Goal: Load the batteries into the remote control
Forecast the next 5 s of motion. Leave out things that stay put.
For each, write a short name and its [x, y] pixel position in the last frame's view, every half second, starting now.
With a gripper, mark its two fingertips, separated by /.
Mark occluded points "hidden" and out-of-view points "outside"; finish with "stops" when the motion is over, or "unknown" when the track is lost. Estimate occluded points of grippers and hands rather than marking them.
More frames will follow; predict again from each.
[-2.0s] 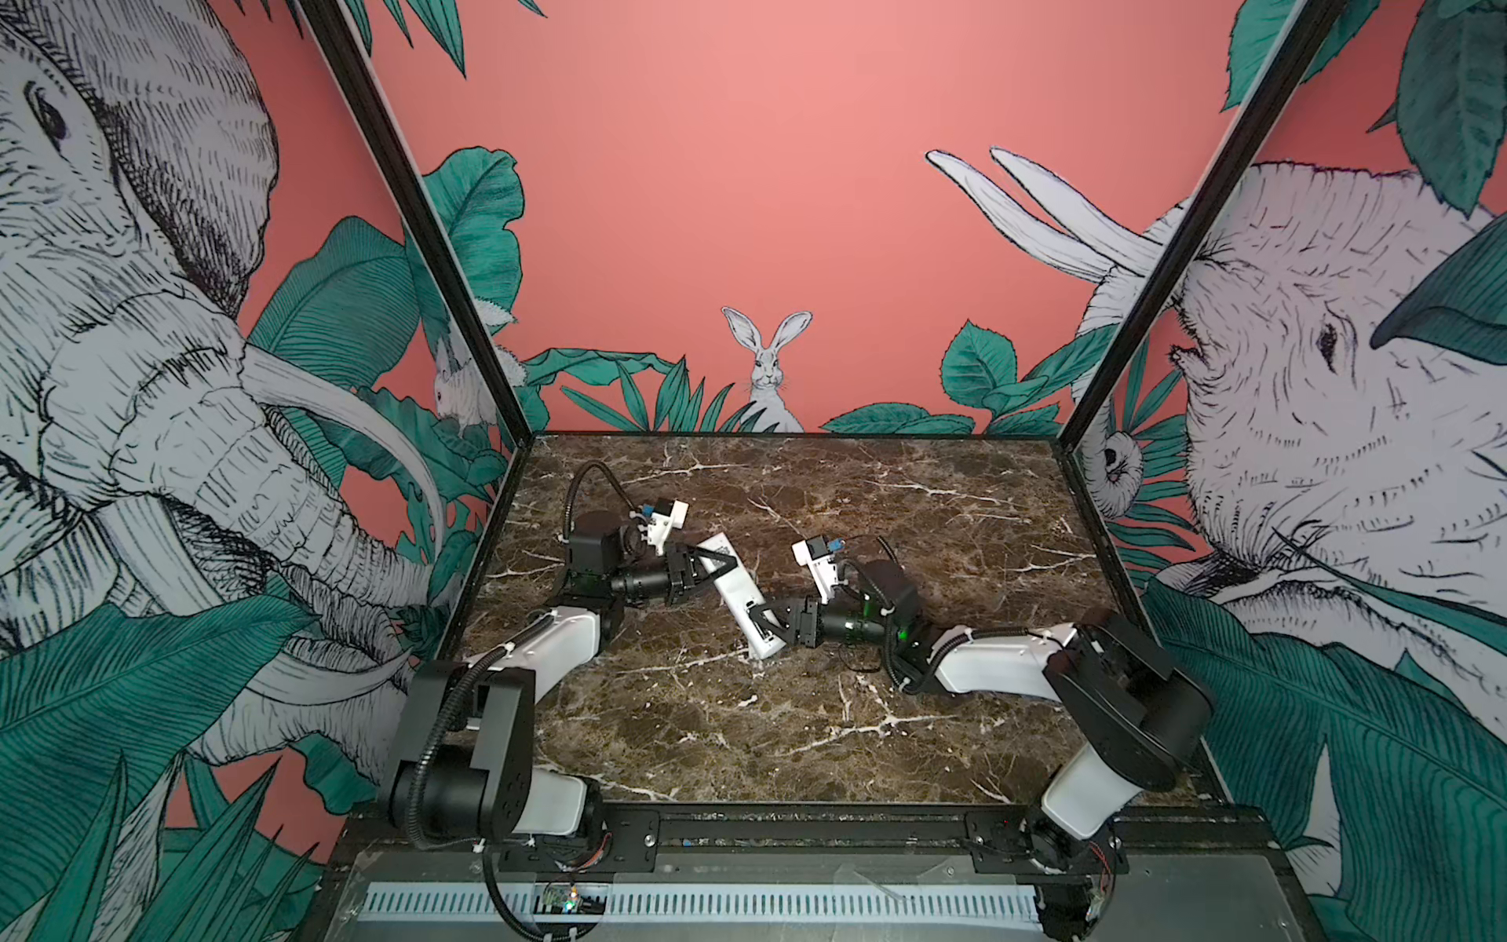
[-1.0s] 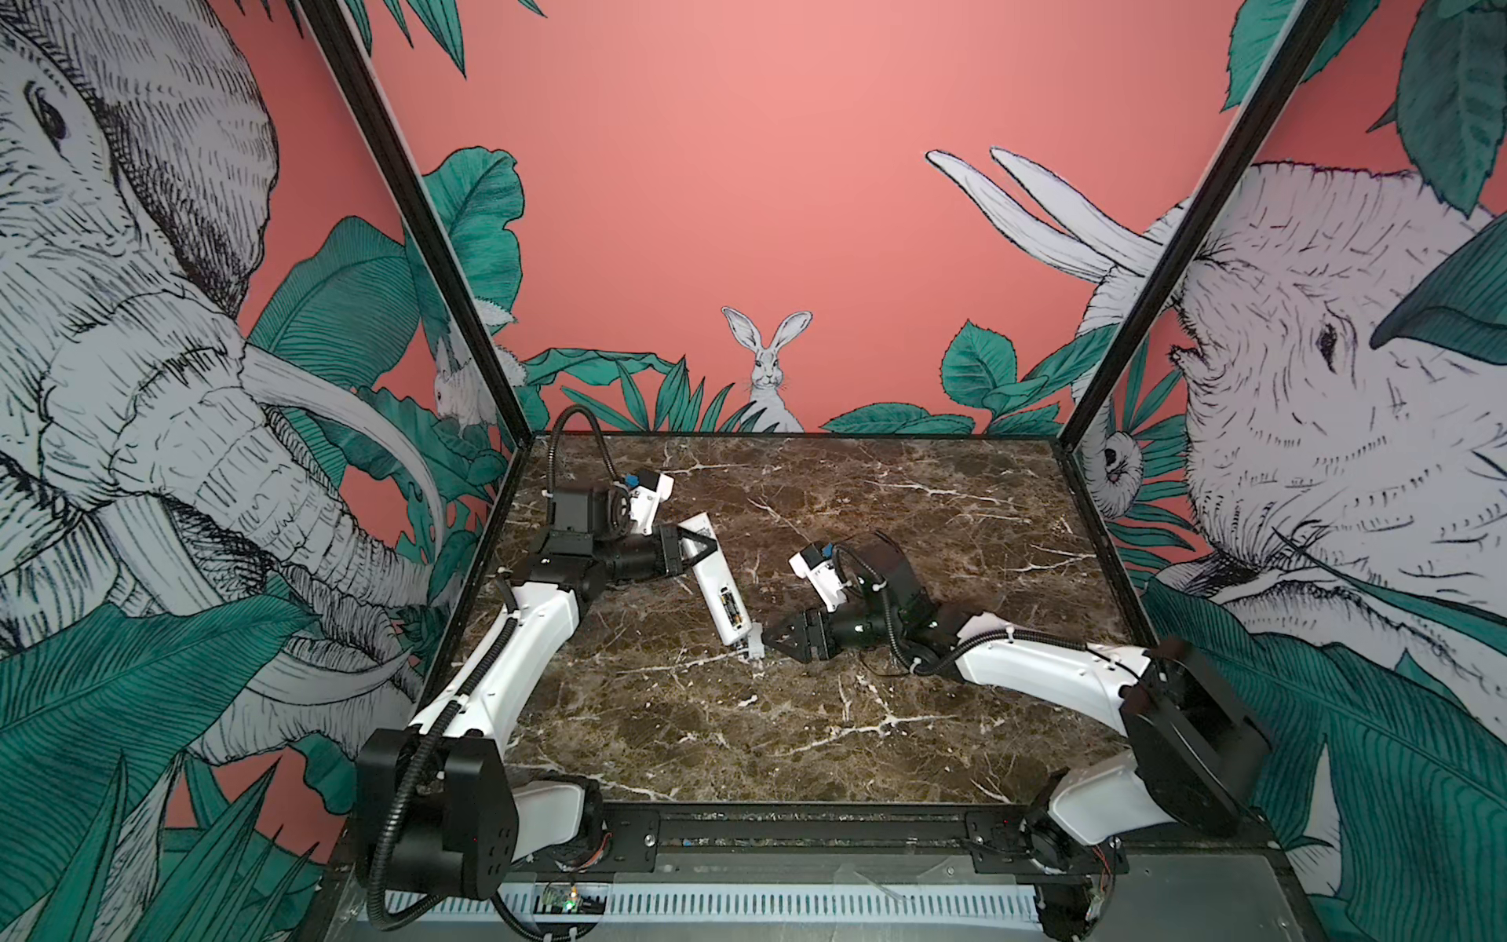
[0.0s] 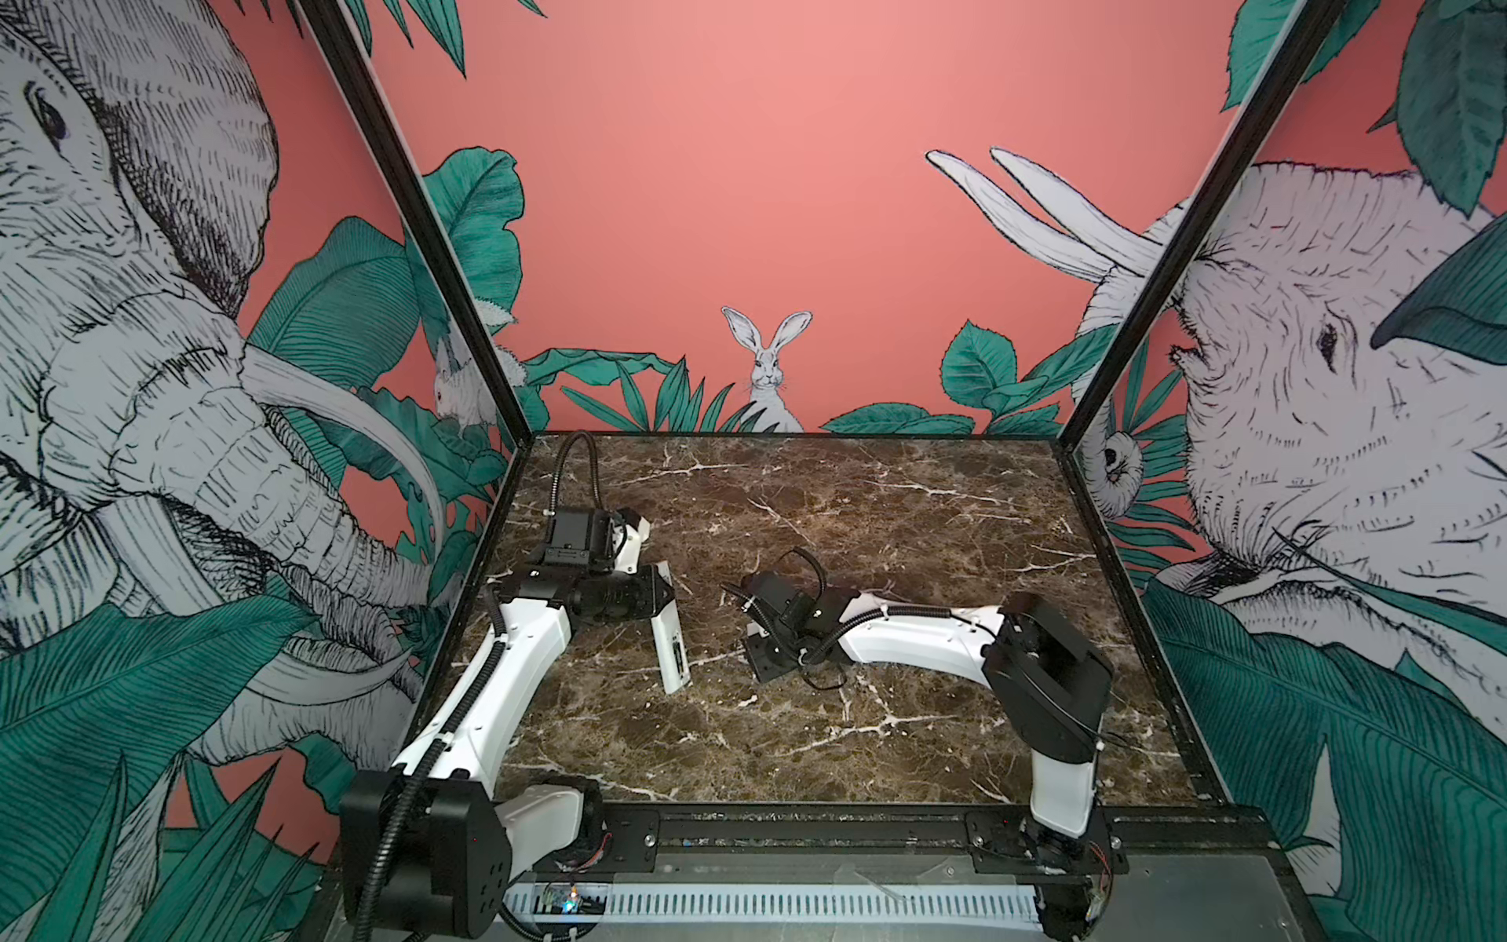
white remote control: [669, 626] [671, 626] [680, 630] [737, 648] [772, 661] stops
small white battery cover: [756, 641] hidden hidden hidden hidden hidden hidden [824, 603] [812, 599] stops
left gripper: [673, 591]/[664, 601] [677, 591]/[668, 601] [685, 595]/[676, 604] [744, 612]/[732, 622] [779, 623]/[761, 631] [777, 626]/[758, 633] [780, 621]/[765, 634] [813, 634]/[793, 651] [828, 633]/[810, 641] [825, 625]/[810, 634] [820, 620]/[813, 625]
right gripper: [749, 652]/[763, 678] [743, 654]/[755, 676] [754, 662]/[766, 681] [819, 666]/[829, 683] [857, 669]/[866, 683] [855, 662]/[864, 676] [839, 626]/[847, 639] [822, 594]/[827, 604] stops

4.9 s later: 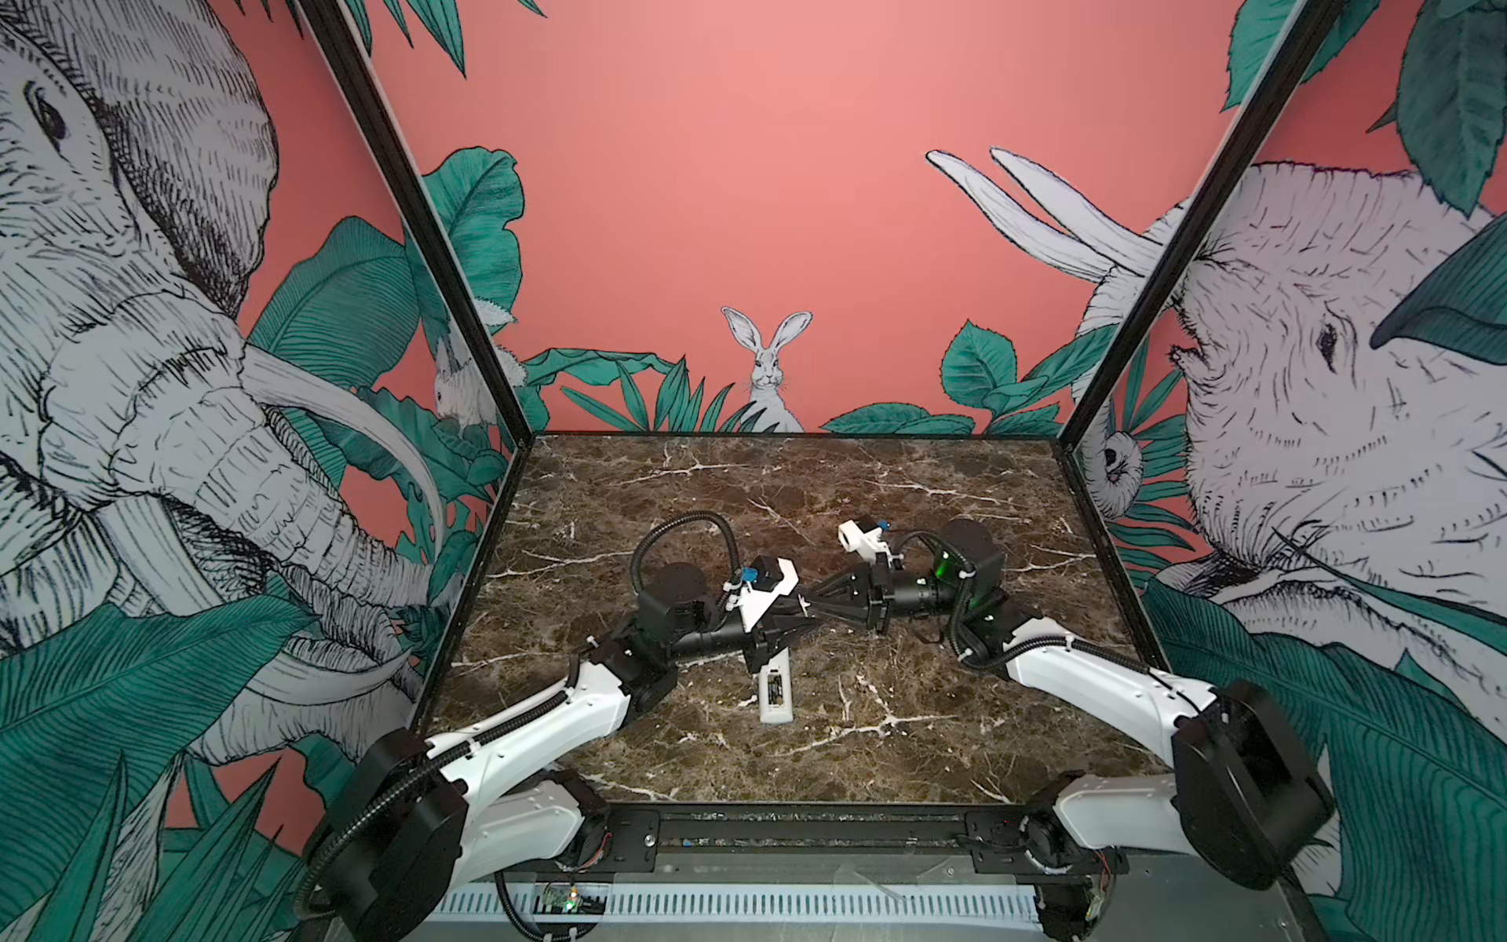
small white battery cover: [805, 603] hidden hidden [848, 648] [848, 648] [848, 648] [848, 648] [848, 648] hidden hidden hidden
left gripper: [819, 619]/[812, 624] [826, 624]/[819, 631] [844, 646]/[835, 649] [862, 652]/[841, 652] [831, 575]/[817, 586] [805, 582]/[794, 596] [805, 595]/[790, 610] [798, 625]/[776, 639] [805, 603]/[784, 619] [814, 604]/[793, 617] [802, 639]/[779, 650]
right gripper: [808, 596]/[815, 610] [845, 556]/[864, 579] [898, 611]/[911, 634] [909, 645]/[923, 674] [874, 650]/[885, 674] [822, 629]/[838, 650] [822, 643]/[842, 658] [826, 647]/[847, 659] [830, 659]/[846, 671] [863, 671]/[875, 683] [871, 676]/[883, 688]

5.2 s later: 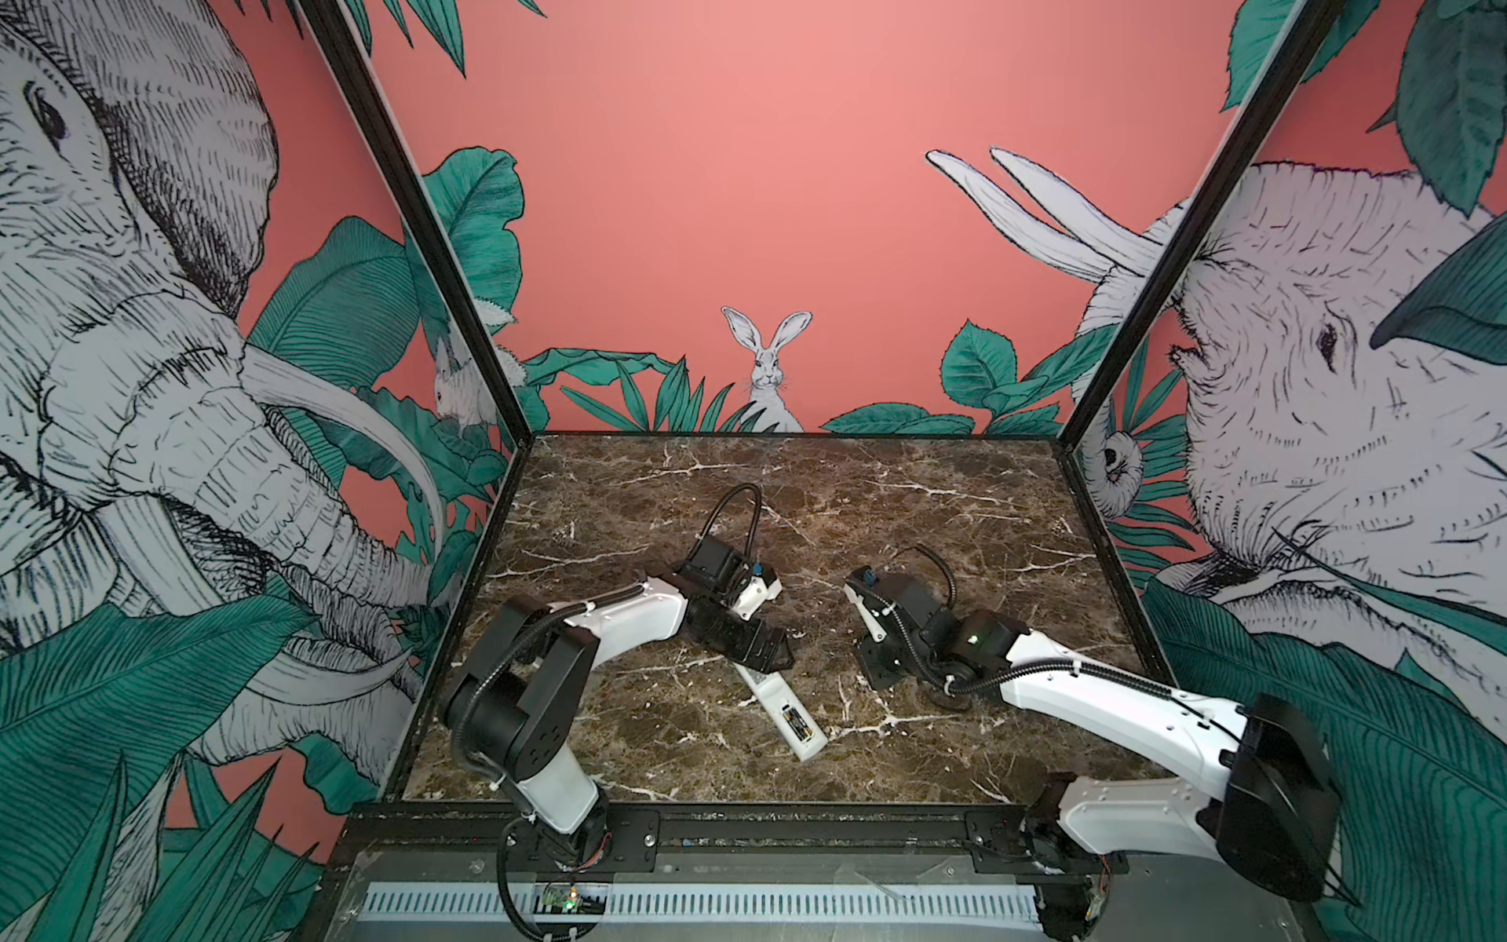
left gripper: [791, 659]/[768, 671] [739, 622]/[723, 641] [734, 627]/[718, 645] stops
right gripper: [867, 676]/[878, 688] [819, 702]/[836, 721] [808, 715]/[824, 733] [796, 727]/[812, 746] [789, 735]/[808, 756] [790, 740]/[809, 760] [791, 745]/[810, 764] [793, 748]/[812, 767] [798, 748]/[817, 767] [796, 744]/[815, 763] [788, 741]/[808, 762]

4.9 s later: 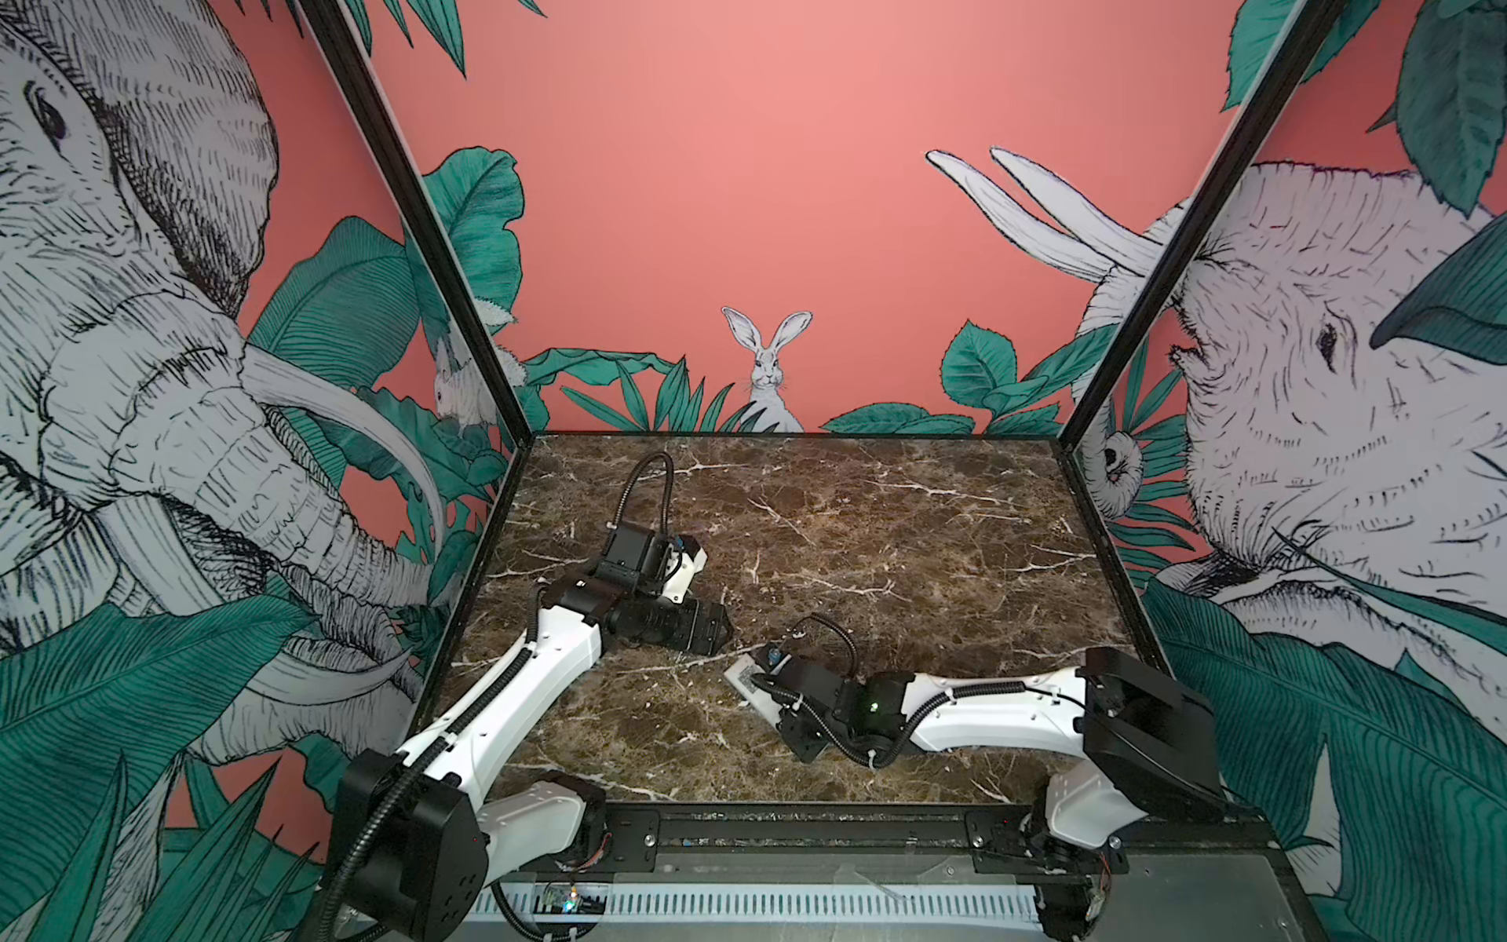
white remote control: [777, 709] [777, 709] [779, 697] [797, 635] [809, 574] [803, 560] [803, 560] [799, 564] [796, 568] [797, 572] [804, 578]
left gripper: [732, 633]/[713, 652] [732, 633]/[713, 652] [736, 626]/[716, 649] [757, 600]/[732, 630] [796, 578]/[765, 612] [817, 570]/[789, 598] [815, 563]/[801, 579] [811, 562]/[793, 571] [807, 561]/[786, 563] [809, 564]/[785, 560] [818, 573]/[792, 566]
right gripper: [787, 739]/[805, 761] [791, 743]/[813, 765] [784, 728]/[810, 754] [803, 666]/[827, 690] [812, 605]/[829, 619] [808, 593]/[819, 605] [810, 593]/[822, 608] [839, 626]/[855, 647] [868, 659]/[889, 685] [887, 679]/[911, 710] [892, 682]/[915, 713]

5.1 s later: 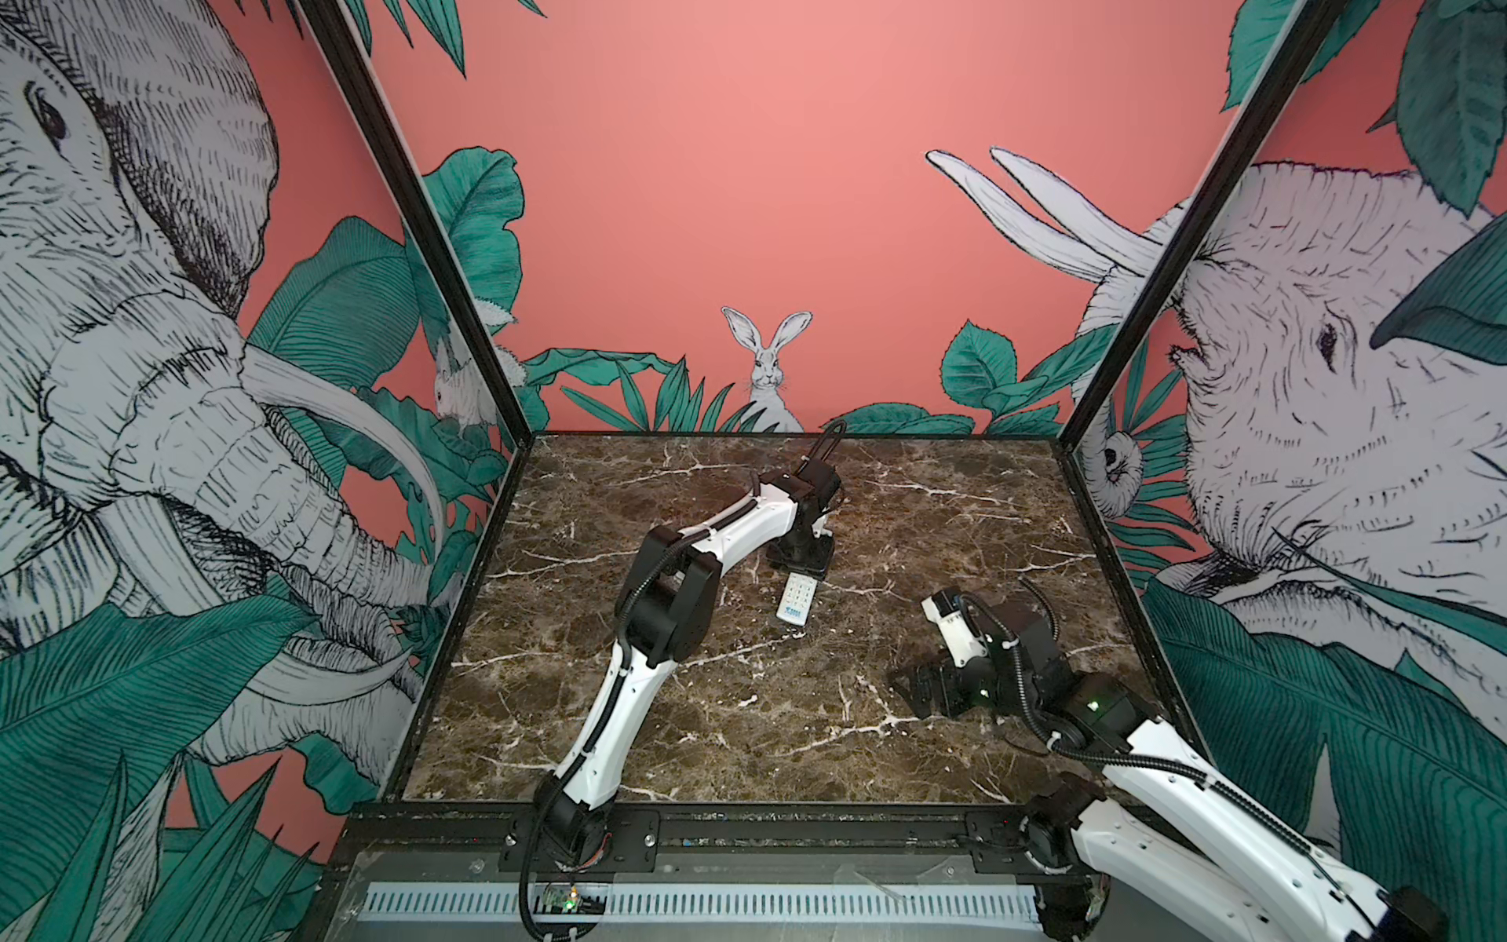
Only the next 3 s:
left gripper: [819, 575]/[794, 568] [822, 589]/[791, 579] [718, 561]/[698, 573] [643, 579]/[623, 591] stops
right gripper: [892, 683]/[916, 714] [904, 652]/[921, 685] [919, 616]/[930, 641] [938, 590]/[946, 612] [944, 582]/[949, 603] [956, 583]/[960, 604] [958, 583]/[963, 604]

